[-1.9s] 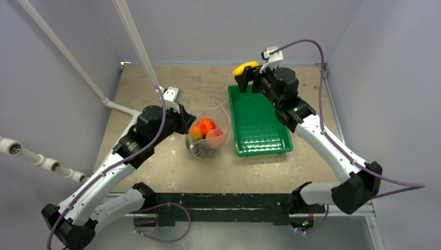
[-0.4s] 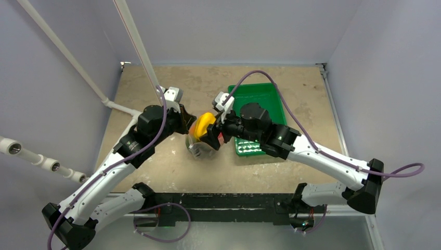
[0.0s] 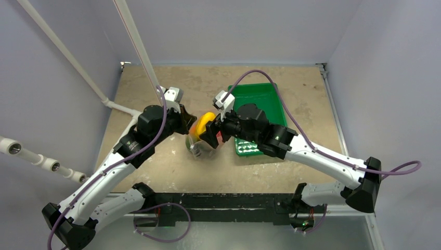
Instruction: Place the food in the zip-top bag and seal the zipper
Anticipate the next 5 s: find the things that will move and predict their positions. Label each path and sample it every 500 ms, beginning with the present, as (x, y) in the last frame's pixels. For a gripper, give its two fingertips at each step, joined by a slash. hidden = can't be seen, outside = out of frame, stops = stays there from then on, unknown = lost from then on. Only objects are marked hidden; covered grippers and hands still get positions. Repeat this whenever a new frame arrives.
yellow bell pepper: (206, 125) (203, 132) (202, 136) (203, 136) (203, 136) (203, 135) (198, 133) (193, 132) (192, 136) stops
clear zip-top bag: (206, 133) (206, 134) (206, 135) (207, 134) (207, 134) (207, 133) (205, 129) (199, 126) (195, 130) (199, 133) (199, 132)
pink peach: (215, 138) (216, 139) (217, 140) (217, 140) (217, 140) (217, 138) (212, 130) (204, 124) (199, 125) (204, 131) (204, 131)
small orange pumpkin-like fruit: hidden hidden (205, 126) (206, 126) (207, 126) (208, 125) (204, 121) (193, 120) (185, 126) (192, 125) (194, 126)
dark purple round fruit: (204, 148) (204, 149) (205, 149) (205, 149) (205, 149) (207, 149) (211, 144) (209, 138) (205, 140) (205, 146) hidden
robot's left gripper: (196, 117)/(196, 117) (196, 117)/(196, 117) (196, 117)/(196, 117) (196, 117)/(196, 117) (197, 117)/(197, 117) (196, 117)/(196, 117) (191, 124)/(191, 124) (186, 128)/(186, 128) (189, 132)/(189, 132) (189, 128)/(189, 128) (190, 127)/(190, 127)
robot's right gripper: (201, 135)/(213, 121) (198, 136)/(213, 121) (207, 119)/(225, 108) (213, 117)/(233, 112) (220, 127)/(232, 126) (225, 124)/(225, 124) (209, 110)/(209, 110) (201, 98)/(201, 98) (193, 102)/(200, 94) (199, 104)/(211, 92) (191, 148)/(204, 139)

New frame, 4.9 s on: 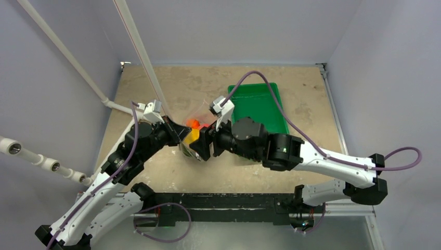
yellow bell pepper: (192, 139) (193, 139) (192, 140) (193, 140) (193, 141) (192, 142) (186, 138) (181, 155) (176, 172) (172, 187) (171, 190)
clear zip-top bag: (199, 132) (201, 131) (200, 132) (201, 133) (201, 133) (200, 133) (194, 133) (190, 149) (185, 164) (182, 179) (184, 182)
pink peach: (204, 131) (206, 133) (205, 133) (206, 133) (206, 133) (206, 133) (199, 135) (194, 147) (190, 161) (186, 172) (185, 176)
orange-green mango: (192, 144) (192, 144) hidden hidden hidden hidden hidden hidden hidden (198, 192) (197, 196)
robot's left gripper: (190, 128)/(190, 128) (190, 128)/(190, 128) (189, 129)/(189, 129) (190, 130)/(190, 130) (190, 130)/(190, 130) (190, 130)/(190, 130) (174, 117)/(181, 117) (162, 111)/(173, 114) (165, 120)/(174, 131) (180, 139)/(183, 156) (191, 153)/(190, 172)
robot's right gripper: (191, 144)/(204, 133) (190, 171)/(206, 165) (186, 161)/(203, 158) (190, 157)/(202, 155) (189, 156)/(197, 154) (193, 154)/(194, 154) (192, 143)/(193, 143) (189, 123)/(189, 123) (186, 143)/(186, 143) (184, 159)/(184, 159) (185, 161)/(185, 160)

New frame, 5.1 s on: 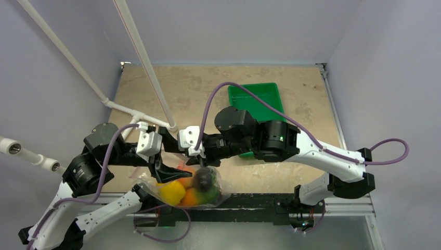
yellow bell pepper: (171, 191) (178, 183) (181, 180) (185, 176) (181, 177) (179, 178) (178, 180) (179, 182) (180, 184) (181, 185) (184, 186)
clear zip-top bag: (185, 183) (192, 179) (195, 177) (200, 174) (195, 173) (194, 174) (194, 177) (194, 177) (195, 178) (195, 179) (198, 180)
pink peach: (185, 177) (192, 170) (196, 168) (201, 165) (196, 165) (194, 166) (195, 168) (195, 169) (196, 170) (196, 171) (199, 173)
orange-green mango: (197, 197) (204, 189) (206, 187) (209, 185) (205, 184) (204, 185) (205, 188) (206, 188) (207, 189) (208, 190) (212, 191)
dark purple round fruit: (203, 180) (209, 176) (213, 173) (216, 170) (213, 168) (212, 170) (212, 172) (213, 173) (213, 174) (213, 176) (216, 177)
robot's left gripper: (193, 155)/(192, 174) (195, 155)/(195, 168) (197, 155)/(197, 166) (200, 160)/(200, 160) (197, 159)/(197, 159) (195, 162)/(195, 162) (191, 165)/(191, 165) (190, 166)/(190, 166) (189, 167)/(189, 167) (190, 167)/(190, 167) (194, 153)/(194, 170)
robot's right gripper: (187, 161)/(187, 160) (193, 160)/(193, 159) (200, 155)/(200, 154) (204, 154)/(204, 153) (219, 153)/(224, 133) (209, 166)/(212, 144) (206, 168)/(206, 150) (201, 170)/(200, 156) (198, 166)/(197, 157) (195, 162)/(195, 162) (197, 164)/(197, 164)

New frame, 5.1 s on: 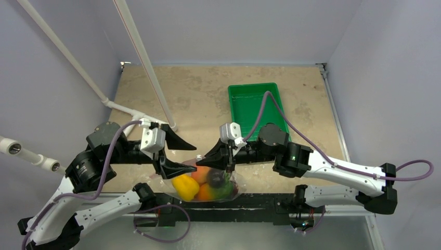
yellow bell pepper: (185, 186) (184, 185) (183, 184) (185, 184) (186, 185) (187, 185) (186, 186) (186, 185) (184, 178) (183, 173) (188, 183)
pink peach: (201, 173) (200, 172) (199, 171) (200, 172) (201, 172) (201, 172) (200, 173) (200, 172) (199, 167) (198, 162) (198, 169)
orange-green mango: (214, 191) (212, 190) (210, 189) (212, 190) (214, 190) (214, 190) (214, 190) (213, 189) (210, 185) (207, 182) (213, 184)
dark purple round fruit: (217, 177) (216, 177) (214, 176) (215, 176) (216, 176) (216, 176) (216, 177) (216, 176) (214, 172) stops
robot's left gripper: (197, 152)/(197, 168) (202, 156)/(202, 162) (202, 159)/(202, 160) (202, 158)/(202, 159) (201, 161)/(201, 162) (201, 161)/(201, 162) (201, 161)/(201, 162) (201, 162)/(201, 162) (202, 157)/(202, 158) (202, 155)/(202, 156) (201, 160)/(201, 161)
robot's right gripper: (197, 163)/(197, 163) (197, 161)/(197, 161) (196, 162)/(196, 162) (201, 159)/(201, 159) (212, 147)/(212, 147) (202, 167)/(203, 151) (193, 172)/(193, 158) (192, 167)/(192, 167) (202, 153)/(202, 153) (203, 149)/(203, 149) (203, 155)/(205, 145)

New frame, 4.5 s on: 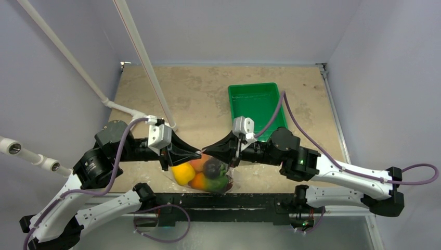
yellow bell pepper: (183, 173) (188, 184) (191, 191) (191, 190) (190, 189) (189, 186) (189, 183) (189, 174) (189, 167) (189, 173) (189, 179)
clear zip-top bag: (198, 173) (198, 178) (199, 182) (199, 182) (199, 181) (200, 180) (201, 179) (204, 174) (206, 171) (204, 171) (202, 171)
pink peach: (198, 162) (198, 169) (199, 173) (199, 172) (200, 172) (201, 171) (201, 170) (203, 163) (204, 159) (203, 162) (202, 164)
orange-green mango: (207, 182) (213, 184) (217, 185) (218, 186) (219, 186) (218, 186) (217, 186) (214, 182) stops
robot's left gripper: (201, 155)/(202, 156) (201, 160)/(201, 161) (200, 164)/(200, 165) (201, 166)/(201, 167) (202, 165)/(202, 166) (203, 164)/(203, 164) (203, 160)/(203, 161) (203, 156)/(203, 157) (202, 151)/(202, 152) (199, 159)/(199, 160) (198, 161)/(198, 161)
robot's right gripper: (203, 149)/(203, 149) (203, 155)/(205, 145) (200, 160)/(201, 150) (201, 166)/(201, 155) (202, 173)/(201, 162) (200, 165)/(200, 163) (201, 159)/(201, 159) (202, 152)/(202, 152) (208, 141)/(208, 141) (222, 124)/(222, 124) (208, 138)/(215, 126)

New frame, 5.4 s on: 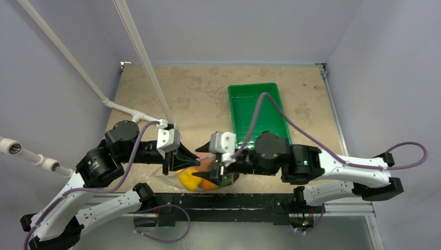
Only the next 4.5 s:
dark purple round fruit: (217, 169) (218, 170) (219, 171) (219, 171) (219, 171) (219, 169) (219, 163) (215, 157) stops
robot's left gripper: (200, 162)/(200, 163) (202, 165)/(202, 166) (202, 165)/(202, 166) (202, 165)/(202, 166) (201, 165)/(201, 166) (201, 160)/(201, 160) (201, 153)/(201, 153) (198, 151)/(198, 151) (192, 156)/(192, 156) (192, 158)/(192, 159)
robot's right gripper: (193, 172)/(196, 151) (199, 167)/(201, 150) (204, 163)/(205, 152) (202, 165)/(202, 158) (202, 162)/(202, 162) (202, 152)/(202, 152) (210, 136)/(210, 136) (216, 127)/(216, 127) (222, 121)/(222, 121) (212, 129)/(221, 114)

